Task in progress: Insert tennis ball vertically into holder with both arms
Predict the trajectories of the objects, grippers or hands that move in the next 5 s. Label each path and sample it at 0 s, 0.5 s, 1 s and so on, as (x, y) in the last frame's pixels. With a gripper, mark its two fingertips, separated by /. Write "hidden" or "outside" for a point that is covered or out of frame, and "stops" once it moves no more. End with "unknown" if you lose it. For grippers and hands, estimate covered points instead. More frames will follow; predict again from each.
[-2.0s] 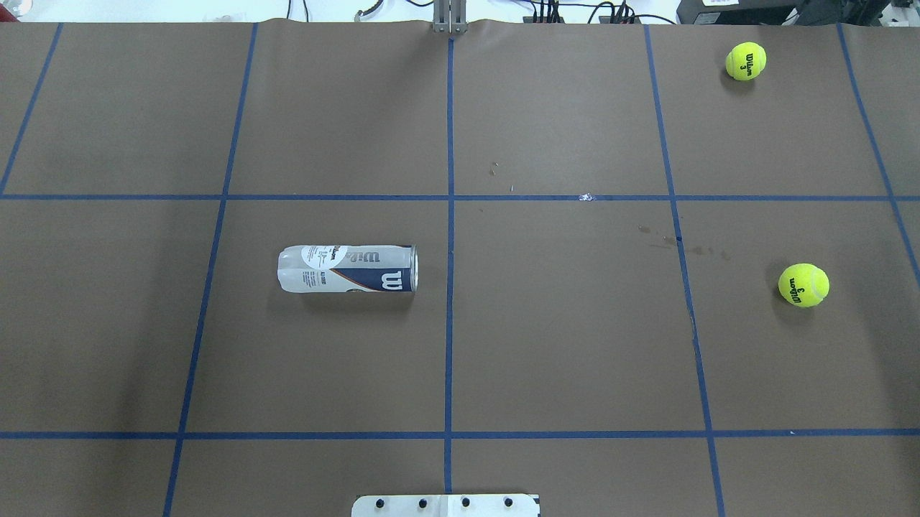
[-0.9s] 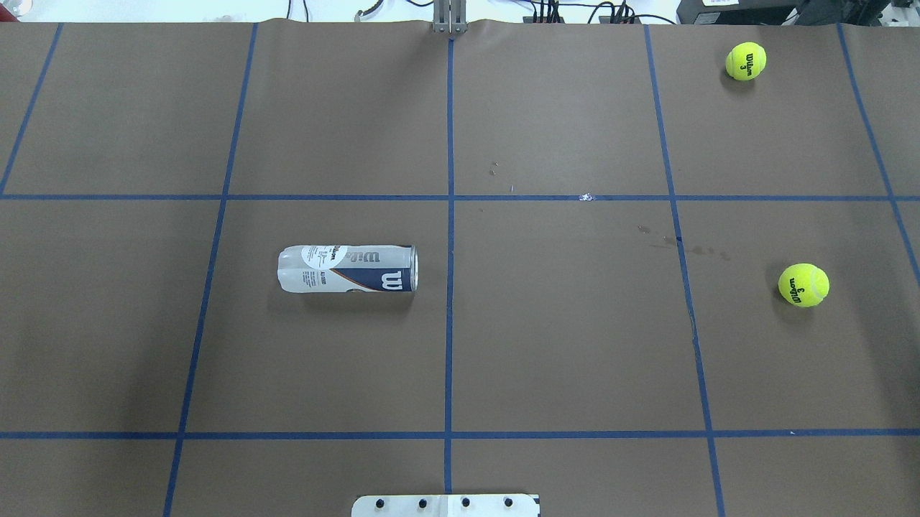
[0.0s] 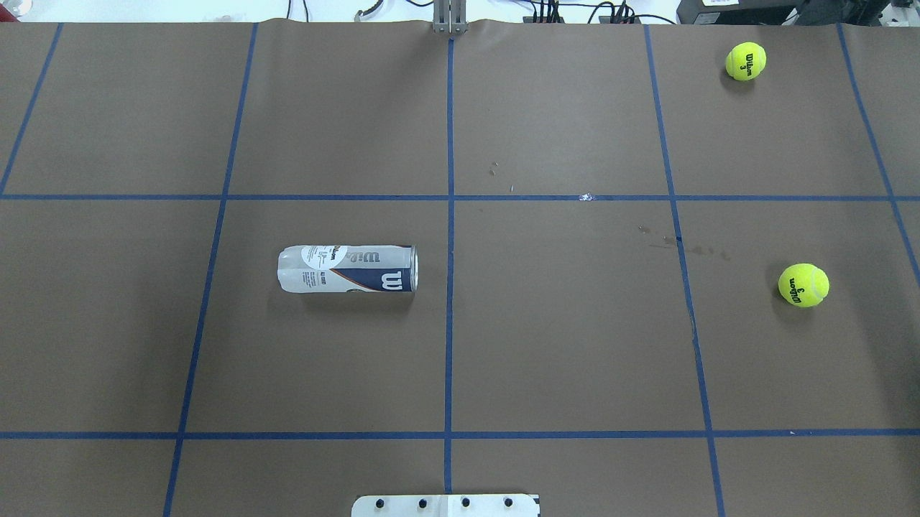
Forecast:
robot's left gripper: outside outside (63, 68)/(82, 125) (214, 100)/(221, 156) (317, 146)/(321, 199) (355, 175)/(355, 228) (391, 183)/(392, 237) (398, 197)/(395, 248) (402, 218)/(398, 269) (403, 228)/(399, 278) (403, 239)/(401, 288)

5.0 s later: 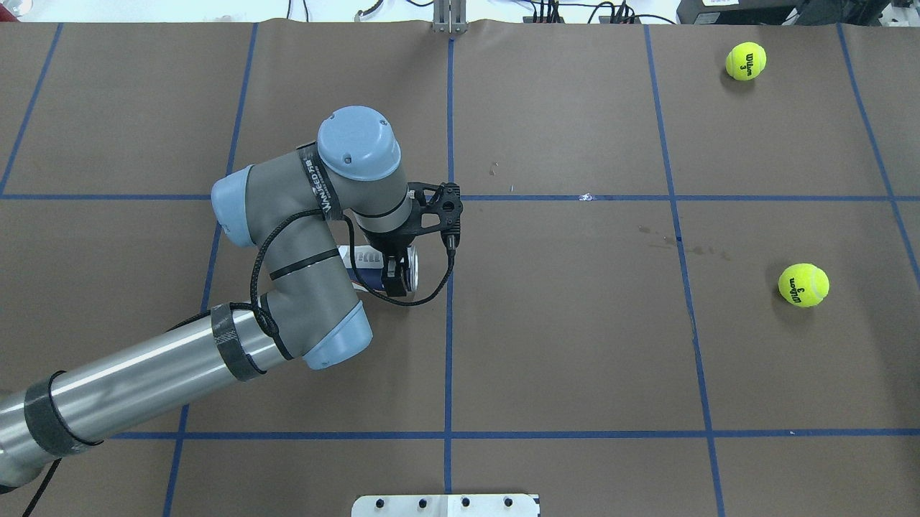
tennis ball can: (348, 269) (348, 269) (348, 269) (357, 265) (378, 257) (414, 251) (456, 249) (493, 259) (511, 258) (483, 239) (462, 236)
robot's left gripper: (403, 238)/(400, 287) (405, 248)/(402, 296) (410, 250)/(408, 297) (413, 253)/(412, 293) (429, 239)/(427, 280) (473, 214)/(477, 260) (515, 201)/(523, 248) (527, 199)/(533, 251) (538, 211)/(550, 265) (498, 168)/(521, 216) (462, 181)/(483, 225)

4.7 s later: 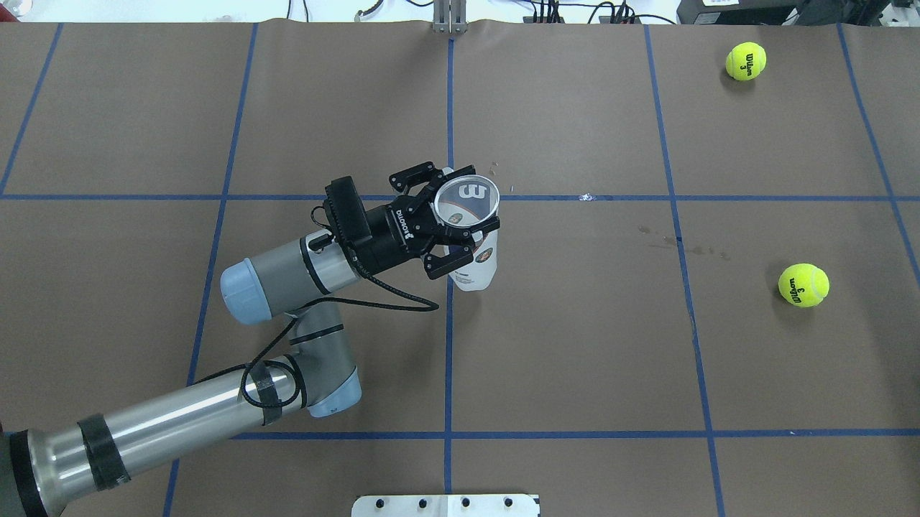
tennis ball can: (469, 233) (458, 239) stops
robot's left gripper: (480, 172)/(502, 218) (459, 183)/(481, 227) (458, 186)/(479, 229) (455, 185)/(478, 235) stops
robot's right gripper: outside outside outside outside outside outside outside outside (806, 237)/(860, 244) (779, 259)/(832, 262) (777, 275)/(829, 276)

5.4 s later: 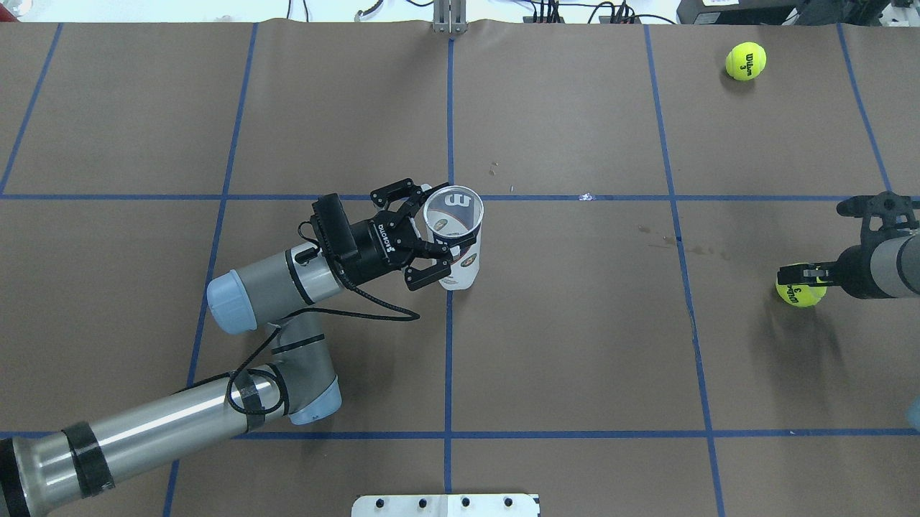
yellow tennis ball: (801, 284) (773, 255) (673, 172) (583, 123) (533, 128) (503, 158) (473, 189) (457, 210) (457, 227) (457, 237) hidden
robot's right gripper: (777, 278)/(823, 278) (758, 254)/(793, 255) (662, 162)/(697, 171) (570, 89)/(608, 115) (492, 112)/(531, 144) (455, 152)/(495, 183) (441, 153)/(482, 183) (436, 145)/(496, 189) (452, 140)/(514, 180) (509, 116)/(573, 149) (591, 106)/(656, 125)

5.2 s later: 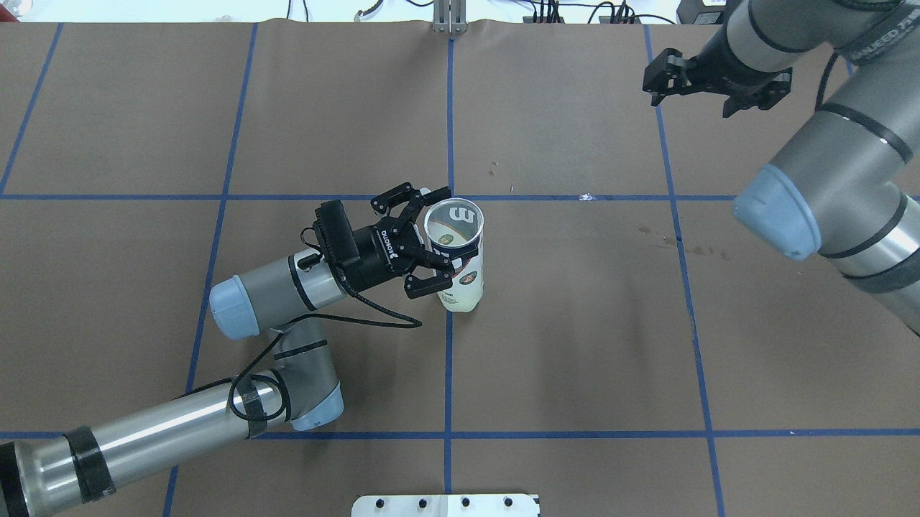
yellow tennis ball: hidden (745, 60) (745, 60) (745, 60) (745, 60) (745, 60) (745, 60) (746, 60) (756, 42) (752, 23) (738, 20)
robot's right gripper: (655, 102)/(720, 112) (735, 116)/(793, 115) (775, 98)/(829, 93) (767, 65)/(818, 61) (741, 48)/(791, 48) (722, 52)/(770, 55) (721, 63)/(770, 64) (726, 68)/(772, 69) (738, 51)/(771, 51) (739, 27)/(773, 28) (715, 23)/(750, 29)

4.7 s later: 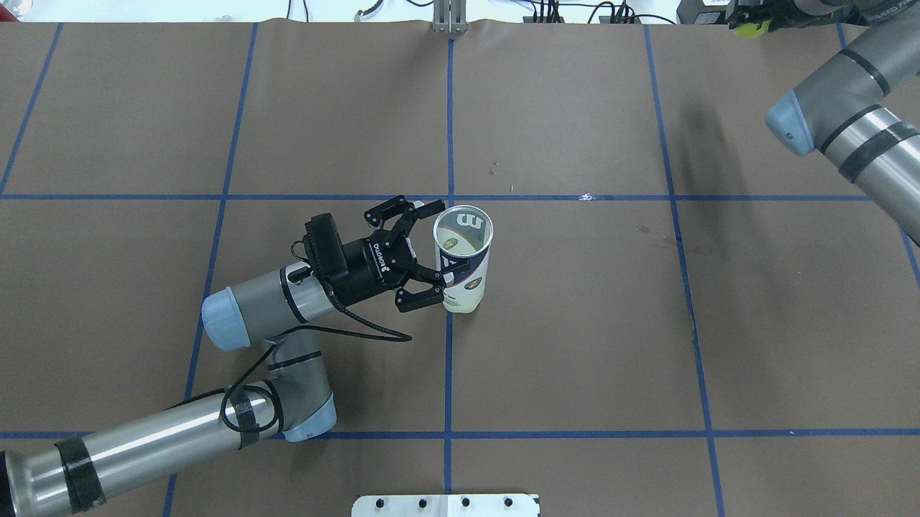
yellow tennis ball: (749, 17) (732, 22) (716, 26) (689, 41) (648, 81) (577, 143) (502, 185) (478, 202) (470, 206) (462, 244) (461, 261)
robot's right gripper: (732, 24)/(766, 27) (707, 21)/(744, 29) (695, 30)/(734, 38) (668, 43)/(707, 53) (624, 85)/(666, 97) (552, 146)/(594, 161) (478, 186)/(522, 203) (452, 207)/(497, 223) (447, 207)/(493, 223) (431, 213)/(499, 236) (435, 213)/(505, 235)

